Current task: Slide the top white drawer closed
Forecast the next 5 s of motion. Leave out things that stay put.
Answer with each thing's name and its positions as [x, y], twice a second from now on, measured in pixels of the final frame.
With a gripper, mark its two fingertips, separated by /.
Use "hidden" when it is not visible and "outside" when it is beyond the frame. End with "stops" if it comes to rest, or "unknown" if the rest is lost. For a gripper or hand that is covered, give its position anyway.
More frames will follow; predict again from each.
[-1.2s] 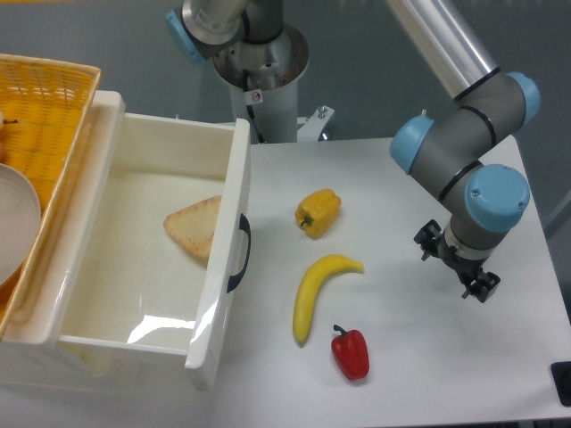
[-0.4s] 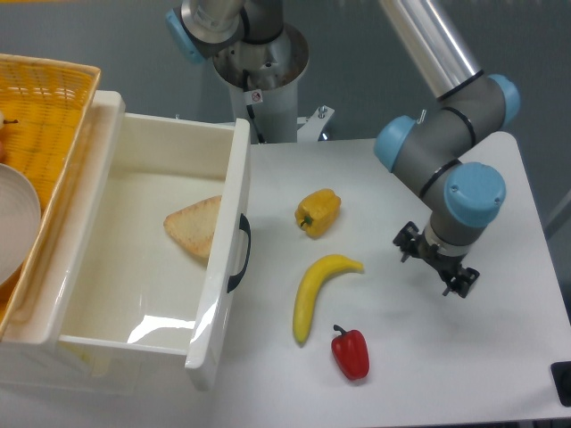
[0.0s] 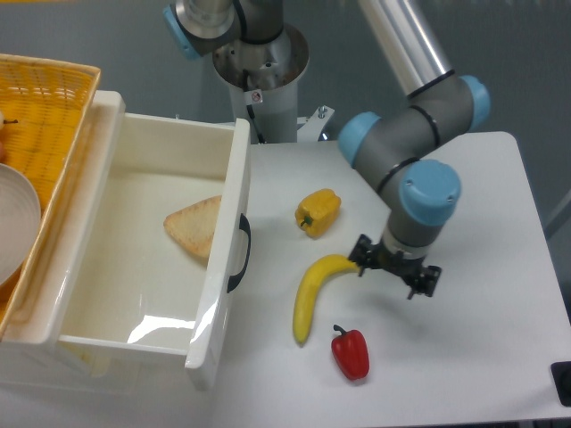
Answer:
white drawer with black handle: [156, 243] [156, 243] [156, 243] [156, 243] [156, 243] [156, 243] [152, 243] [146, 243] [142, 243] stops
triangular bread slice: [197, 227] [197, 227] [197, 227] [197, 227] [197, 227] [197, 227] [194, 227] [188, 225] [182, 225] stops
gripper: [407, 294]/[362, 274] [353, 299]/[327, 288] [312, 282]/[308, 281] [278, 273]/[277, 272] [268, 271]/[266, 270] [257, 270]/[256, 270] [248, 267]/[246, 267] [239, 264]/[237, 263] [236, 263]/[234, 262] [250, 265]/[247, 264] [260, 265]/[257, 264]

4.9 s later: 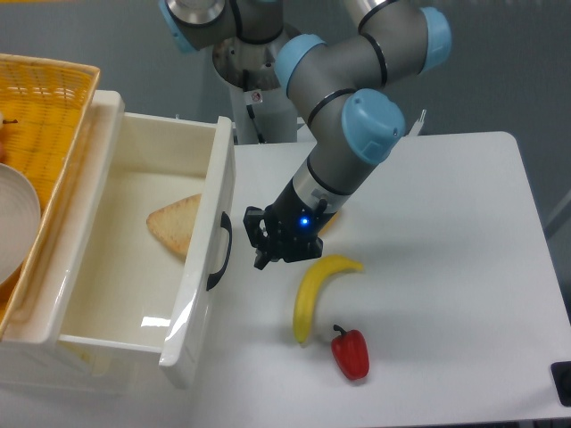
white drawer with black handle: [140, 243] [140, 243] [138, 243] [131, 242] [122, 242] [108, 240] [92, 239] [78, 239] [69, 238] stops
triangular bread slice: [180, 225] [180, 225] [178, 225] [172, 224] [163, 223] [147, 220] [126, 219] [114, 218] hidden hidden hidden
gripper: [262, 265]/[260, 264] [241, 260]/[239, 258] [231, 256]/[229, 255] [224, 256]/[222, 255] [216, 254]/[214, 253] [198, 248]/[195, 246] [176, 243]/[174, 242] [160, 242]/[157, 240] [142, 240]/[140, 238] [143, 246]/[137, 242] [271, 268]/[223, 249]

